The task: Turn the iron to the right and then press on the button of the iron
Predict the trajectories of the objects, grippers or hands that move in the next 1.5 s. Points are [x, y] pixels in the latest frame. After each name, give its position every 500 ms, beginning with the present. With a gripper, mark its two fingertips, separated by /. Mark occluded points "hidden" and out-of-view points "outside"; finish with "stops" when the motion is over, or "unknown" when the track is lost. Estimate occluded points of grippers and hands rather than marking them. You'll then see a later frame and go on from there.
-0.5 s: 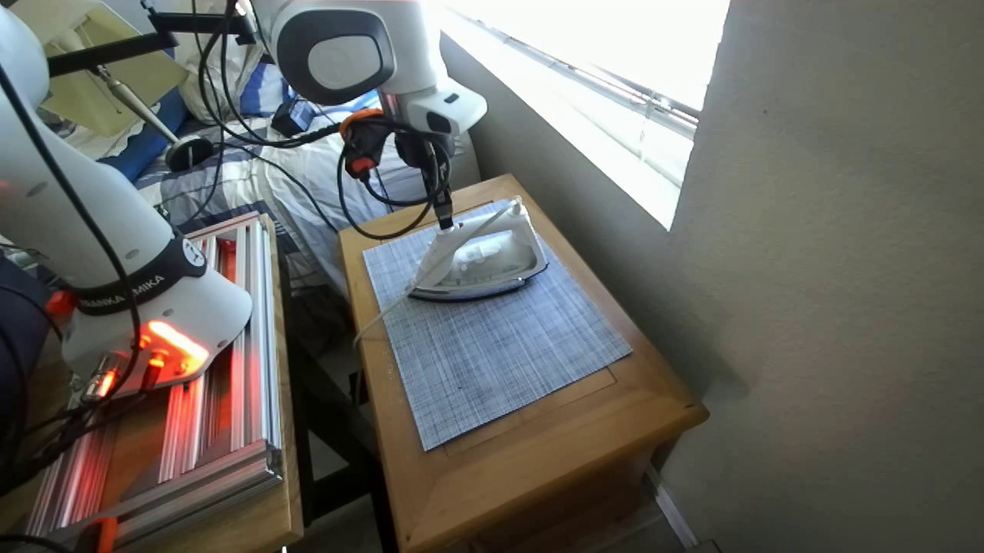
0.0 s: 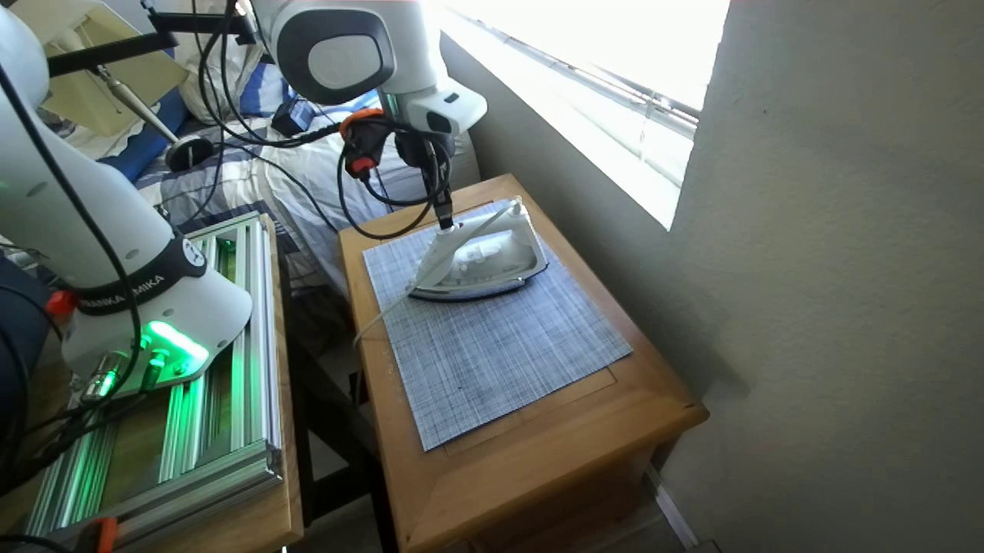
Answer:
gripper: [447, 225]/[446, 225] [448, 232]/[444, 217] [461, 223]/[452, 193] [458, 199]/[450, 168]

